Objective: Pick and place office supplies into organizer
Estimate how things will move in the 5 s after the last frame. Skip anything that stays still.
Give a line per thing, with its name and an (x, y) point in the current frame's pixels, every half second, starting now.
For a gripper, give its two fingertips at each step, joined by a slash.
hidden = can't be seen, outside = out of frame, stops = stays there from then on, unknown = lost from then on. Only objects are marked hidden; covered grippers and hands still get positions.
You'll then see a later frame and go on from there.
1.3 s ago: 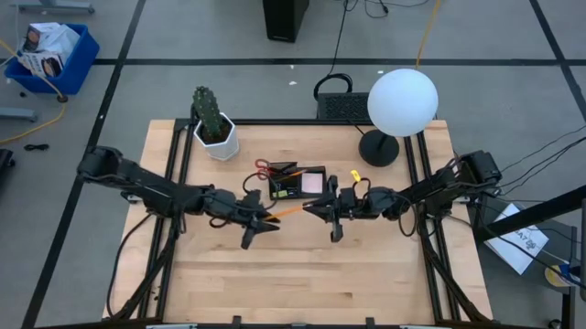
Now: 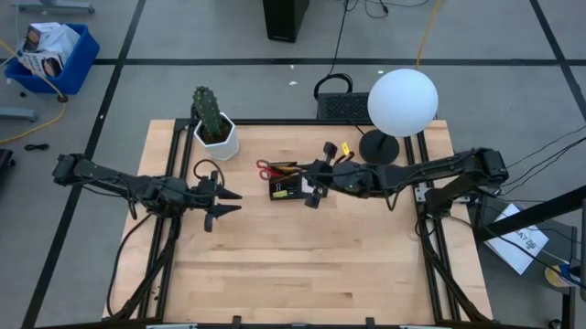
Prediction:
orange pencil: (293, 168) (289, 169) (287, 170) (286, 183) (288, 191) stops
black desk organizer: (298, 183) (298, 183) (299, 183) (300, 190) (302, 196) stops
red-handled scissors: (269, 170) (269, 170) (268, 169) (269, 185) (272, 194) stops
robot's left gripper: (242, 198)/(241, 206) (242, 197)/(241, 206) (242, 192)/(242, 201) (239, 196)/(239, 205) (238, 199)/(236, 208) (231, 196)/(229, 206) (224, 190)/(223, 200) (223, 189)/(223, 198) (224, 189)/(224, 199) (227, 191)/(226, 201) (230, 193)/(230, 203)
robot's right gripper: (294, 167)/(294, 166) (293, 166)/(293, 166) (286, 171)/(286, 169) (294, 189)/(295, 183) (317, 188)/(317, 182) (340, 192)/(341, 186) (354, 192)/(354, 186) (362, 192)/(362, 187) (366, 194)/(366, 189) (366, 193)/(365, 188) (369, 187)/(369, 182)

